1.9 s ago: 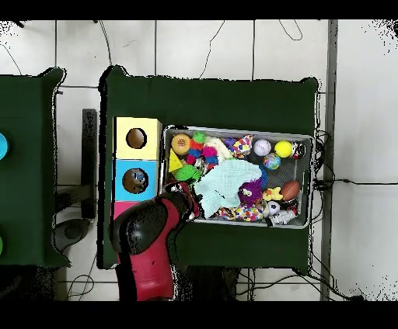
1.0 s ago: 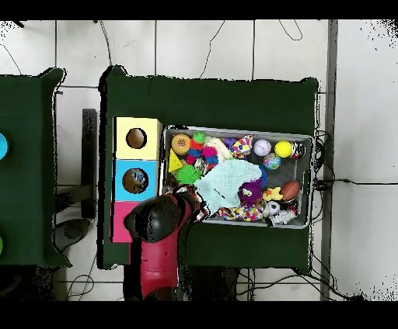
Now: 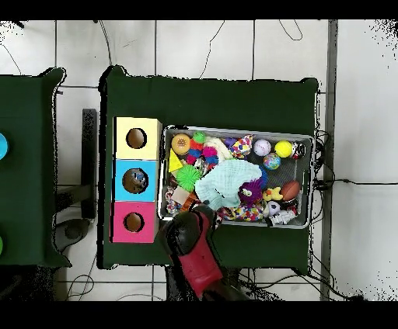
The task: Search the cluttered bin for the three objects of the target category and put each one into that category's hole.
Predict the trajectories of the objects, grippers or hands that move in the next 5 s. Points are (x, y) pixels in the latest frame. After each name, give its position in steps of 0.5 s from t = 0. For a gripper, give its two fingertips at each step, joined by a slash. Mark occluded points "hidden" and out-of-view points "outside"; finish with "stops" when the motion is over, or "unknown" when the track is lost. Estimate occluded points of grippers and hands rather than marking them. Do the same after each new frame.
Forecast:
light blue cloth: (226, 182) (230, 181) (232, 180) (233, 178) (234, 176) (235, 174) (239, 172) (244, 170) (249, 168) stops
purple spiky ball: (250, 192) (252, 192) (254, 190) (255, 188) (258, 186) (261, 182) (266, 178) (274, 174) (280, 173) stops
polka-dot cloth: (243, 213) (246, 212) (250, 212) (251, 211) (253, 209) (256, 208) hidden (255, 208) stops
gripper: (212, 204)/(223, 209) (220, 205)/(231, 209) (224, 197)/(235, 200) (223, 191)/(234, 193) (224, 188)/(235, 188) (227, 186)/(238, 185) (232, 183)/(242, 181) (237, 181)/(248, 179) (244, 179)/(255, 177) (247, 177)/(258, 176) (247, 176)/(257, 173)

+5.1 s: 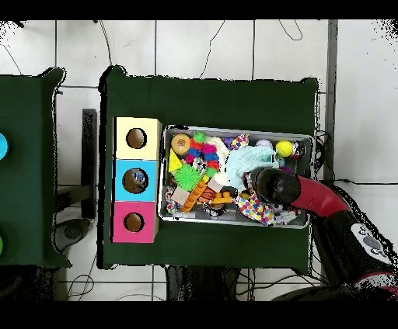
light blue cloth: (251, 166) (251, 166) (251, 165) (250, 164) (249, 164) (242, 163) (230, 161) (226, 166) stops
purple spiky ball: (283, 173) hidden hidden hidden (280, 184) stops
polka-dot cloth: (255, 208) (255, 207) (255, 206) (255, 206) (255, 207) (252, 211) (246, 211) hidden hidden hidden hidden
gripper: (247, 176)/(257, 173) (249, 176)/(259, 172) (251, 176)/(262, 172) (250, 175)/(261, 172) (250, 178)/(261, 175) (240, 174)/(251, 171) (212, 169)/(224, 168) (202, 180)/(214, 181) (198, 195)/(210, 196) (199, 189)/(210, 191) (200, 188)/(211, 190)

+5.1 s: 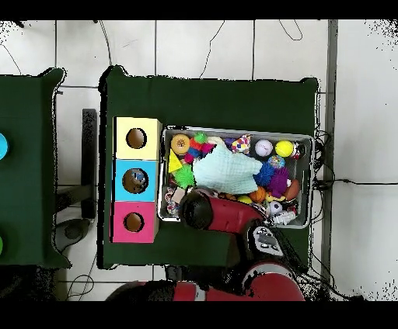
light blue cloth: (226, 169) (226, 169) (229, 168) (233, 166) stops
gripper: (199, 189)/(211, 190) (201, 196)/(213, 197) (213, 200)/(225, 201) (231, 197)/(243, 197) (248, 187)/(260, 185) (259, 187)/(270, 185) (268, 192)/(280, 191) (280, 206)/(292, 205) (289, 202)/(300, 200) (287, 195)/(298, 194) (287, 193)/(298, 192)

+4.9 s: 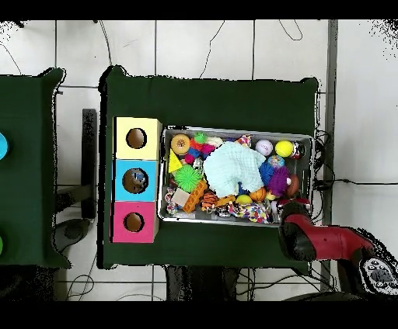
light blue cloth: (233, 168) (233, 168) (226, 167) (222, 164) (222, 163) (221, 163) (220, 163) stops
purple spiky ball: (278, 181) (275, 179) (266, 178) (257, 177) (253, 180) (251, 182) (248, 182) stops
blue spiky ball: (268, 172) (266, 170) (258, 162) stops
blue spiky ball with eyes: (241, 186) (241, 186) (235, 187) hidden hidden hidden hidden hidden (218, 189) (215, 190) (211, 189)
globe ball: (277, 163) (275, 162) (275, 160) (288, 167) (292, 170) stops
brown toy football: (292, 186) (288, 182) (274, 178) stops
gripper: (287, 193)/(298, 192) (282, 190)/(294, 189) (256, 181)/(267, 181) (228, 174)/(239, 175) (230, 176)/(241, 178) (230, 177)/(240, 180) (226, 178)/(236, 183) (226, 182)/(235, 188) (223, 187)/(232, 194) (220, 191)/(229, 198) (209, 190)/(218, 197)

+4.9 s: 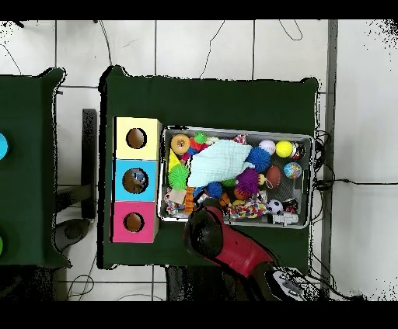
light blue cloth: (218, 162) (218, 161) (218, 161) (219, 160) (219, 160) (220, 159) (221, 157) (222, 156) (221, 155) (221, 150) (221, 149)
blue spiky ball with eyes: (212, 189) (208, 188) (206, 188) (203, 187) (203, 187) (205, 187) (211, 185) (215, 182) (214, 179) (206, 169) (205, 166)
orange toy brick: (188, 200) (187, 200) (187, 200) hidden hidden (192, 197) (195, 196) (196, 196) (197, 194) (197, 193) hidden
gripper: (211, 191)/(220, 198) (205, 188)/(213, 196) (203, 187)/(211, 194) (196, 185)/(205, 191) (196, 186)/(206, 191) (199, 187)/(209, 190) (206, 186)/(217, 186) (209, 184)/(220, 182) (208, 179)/(219, 177) (200, 167)/(211, 166) (197, 164)/(208, 165)

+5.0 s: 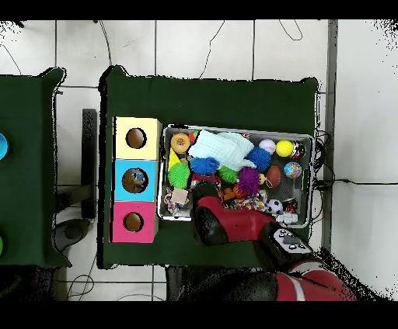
light blue cloth: (221, 149) (222, 152) (222, 153) (222, 153) (222, 153) (222, 153) (222, 153) (221, 153) (219, 154) (213, 156) (206, 158)
blue spiky ball with eyes: (205, 166) (210, 175) (216, 179) (226, 184) (227, 187) (226, 189) (226, 189) stops
polka-dot cloth: (249, 205) (251, 207) (251, 207) (251, 207) hidden (247, 209) (247, 209) (248, 208) (248, 208) (244, 209) (238, 210)
gripper: (197, 164)/(208, 165) (203, 175)/(214, 179) (212, 192)/(223, 197) (219, 199)/(230, 205) (233, 186)/(244, 192) (244, 159)/(256, 165) (249, 130)/(262, 134) (254, 133)/(266, 136) (251, 145)/(262, 148) (245, 153)/(256, 159) (230, 162)/(239, 170)

